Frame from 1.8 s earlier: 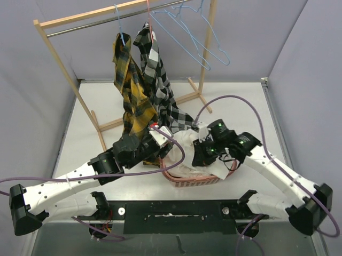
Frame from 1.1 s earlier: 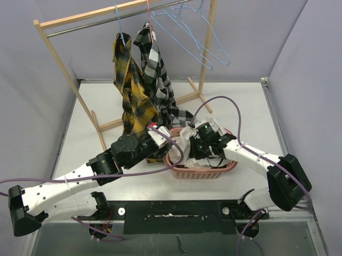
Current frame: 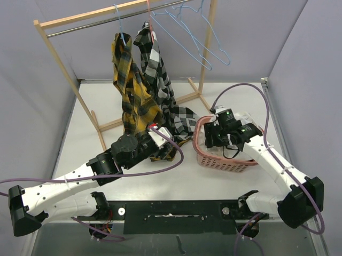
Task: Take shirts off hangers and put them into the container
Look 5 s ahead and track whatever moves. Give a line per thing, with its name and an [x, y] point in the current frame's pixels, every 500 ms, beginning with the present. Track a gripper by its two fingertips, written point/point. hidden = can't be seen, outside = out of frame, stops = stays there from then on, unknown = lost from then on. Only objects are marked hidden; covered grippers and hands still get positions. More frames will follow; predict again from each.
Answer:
black-and-white checked shirt: [164, 92] [164, 92] [164, 92] [164, 92] [164, 92] [165, 92] [165, 90] [165, 88] [168, 83] [175, 83] [193, 106]
pink wire hanger: [151, 36] [151, 36] [151, 36] [151, 36] [151, 36] [151, 37] [153, 38] [155, 38] [162, 36] [174, 39] [195, 68]
robot's left gripper: [168, 129]/[176, 140] [162, 126]/[172, 136] [160, 125]/[170, 135] [159, 126]/[169, 137] [159, 126]/[168, 136] [159, 126]/[169, 137] [159, 126]/[169, 137] [159, 126]/[169, 137] [159, 126]/[169, 137] [160, 126]/[170, 138] [167, 131]/[177, 152]
robot's right gripper: [207, 143]/[218, 141] [203, 130]/[215, 127] [180, 87]/[194, 79] [161, 75]/[172, 68] [163, 75]/[171, 70] [155, 85]/[166, 78] [156, 80]/[168, 72] [170, 77]/[170, 76] [178, 68]/[178, 67] [187, 63]/[188, 62] [218, 94]/[218, 93]

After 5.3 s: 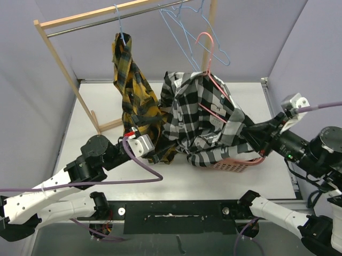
black-and-white checked shirt: [204, 121] [206, 137] [206, 146] [202, 140] [197, 130] [186, 123] [180, 124] [176, 126] [179, 127] [170, 133] [165, 138]
pink wire hanger: [209, 86] [206, 106] [203, 119] [200, 109] [197, 95] [185, 86] [180, 86] [174, 91] [178, 98] [169, 107] [163, 120]
robot's left gripper: [162, 118]/[175, 141] [165, 101]/[178, 124] [170, 98]/[180, 116] [179, 102]/[179, 102] [160, 78]/[160, 78] [147, 80]/[147, 80] [134, 78]/[134, 78] [127, 80]/[127, 81] [127, 82]/[127, 82] [116, 89]/[117, 89] [112, 92]/[112, 92]
robot's right gripper: [236, 125]/[236, 125] [240, 149]/[240, 149] [238, 154]/[238, 154] [237, 152]/[237, 152] [231, 134]/[244, 127] [216, 119]/[228, 113] [201, 120]/[210, 116] [205, 113]/[205, 113] [236, 102]/[236, 102] [224, 112]/[224, 112] [216, 127]/[216, 127]

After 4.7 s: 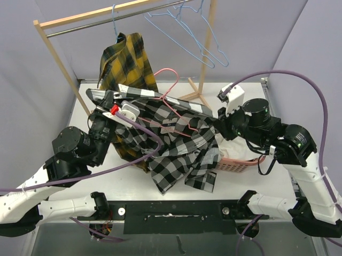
black-and-white checked shirt: [166, 136] [163, 139] [157, 142] [152, 144] [154, 139] [157, 134] [159, 131] [159, 131] [161, 136] [168, 144] [180, 149]
pink wire hanger: [164, 111] [159, 126] [140, 139] [125, 149] [128, 147] [132, 144] [135, 142] [136, 140] [144, 142] [164, 140] [194, 134]
robot's left gripper: [112, 92]/[112, 92] [111, 91]/[111, 91] [110, 91]/[110, 91] [106, 82]/[107, 82] [144, 67]/[144, 67] [145, 64]/[146, 64] [148, 65]/[148, 65] [148, 65]/[148, 65] [149, 67]/[149, 67] [148, 73]/[148, 73] [141, 74]/[141, 74]
robot's right gripper: [216, 123]/[216, 123] [213, 131]/[214, 131] [209, 138]/[212, 136] [202, 152]/[208, 143] [172, 177]/[175, 165] [169, 177]/[172, 165] [142, 178]/[144, 164] [122, 158]/[125, 145] [121, 149]/[121, 148] [148, 146]/[148, 146] [202, 131]/[202, 131]

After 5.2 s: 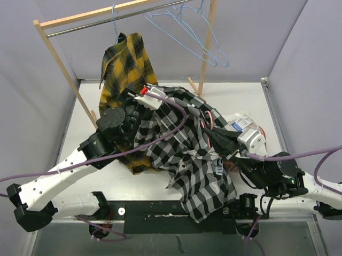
black-and-white checked shirt: [185, 148] [187, 156] [187, 167] [190, 177] [189, 179] [185, 157] [171, 134] [162, 136] [158, 138] [158, 144] [152, 147]
pink wire hanger: [206, 131] [193, 130] [186, 131] [182, 141] [184, 133] [181, 107] [185, 112] [177, 116] [167, 118] [160, 125] [149, 127]
robot's left gripper: [135, 83]/[148, 91] [140, 98]/[158, 115] [158, 108]/[172, 128] [171, 112]/[181, 129] [180, 125]/[181, 125] [159, 95]/[160, 96] [154, 98]/[154, 98] [143, 103]/[143, 103] [131, 104]/[132, 104] [117, 107]/[117, 107] [109, 108]/[109, 108]
robot's right gripper: [203, 126]/[203, 126] [185, 124]/[185, 124] [183, 123]/[184, 122] [177, 134]/[177, 134] [185, 128]/[185, 128] [185, 126]/[196, 114] [202, 117]/[217, 109] [196, 127]/[206, 122] [201, 127]/[201, 127] [222, 139]/[222, 139] [209, 150]/[217, 144]

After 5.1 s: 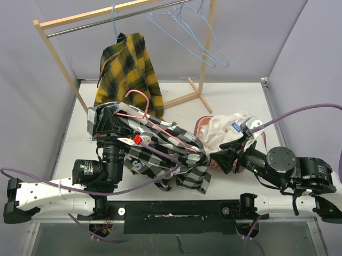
black-and-white checked shirt: [151, 147] [149, 147] [147, 146] [147, 146] [148, 147] [153, 146] [147, 148] [144, 150] [149, 151] [153, 152] [157, 153]
pink wire hanger: [148, 127] [144, 125] [140, 124] [138, 123] [138, 123] [136, 125] [135, 126] [137, 127] [141, 128] [144, 128] [155, 129]
robot's left gripper: [108, 108]/[108, 108] [105, 108]/[106, 108] [108, 108]/[108, 108] [99, 105]/[100, 105] [103, 107]/[103, 107] [96, 107]/[96, 107] [97, 109]/[98, 109] [102, 110]/[102, 110] [105, 110]/[105, 110] [104, 109]/[105, 110] [121, 107]/[122, 107]
robot's right gripper: [209, 152]/[216, 145] [194, 160]/[196, 158] [200, 160]/[201, 158] [200, 174]/[205, 165] [195, 166]/[200, 157] [210, 156]/[210, 156] [222, 154]/[223, 153] [204, 160]/[211, 151] [189, 160]/[190, 158] [206, 157]/[206, 157] [203, 160]/[204, 158]

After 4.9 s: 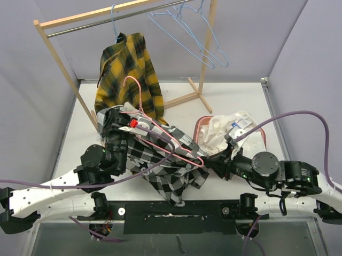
black-and-white checked shirt: [155, 153] [163, 154] [163, 158] [163, 158] [163, 158] [163, 157] [165, 159] stops
pink wire hanger: [151, 129] [170, 132] [174, 140] [178, 134] [182, 128] [191, 118] [183, 97] [181, 73] [172, 52] [167, 37] [166, 33]
robot's left gripper: [116, 109]/[116, 109] [139, 107]/[139, 108] [140, 117]/[140, 117] [139, 116]/[139, 117] [136, 116]/[138, 117] [116, 121]/[129, 130] [128, 124]/[139, 131] [130, 125]/[139, 131] stops
robot's right gripper: [204, 159]/[205, 158] [208, 164]/[213, 157] [213, 159]/[218, 154] [197, 163]/[202, 156] [199, 159]/[199, 159] [224, 151]/[224, 151] [218, 133]/[218, 133] [199, 107]/[200, 107] [193, 84]/[193, 84] [196, 66]/[196, 66] [185, 61]/[185, 61]

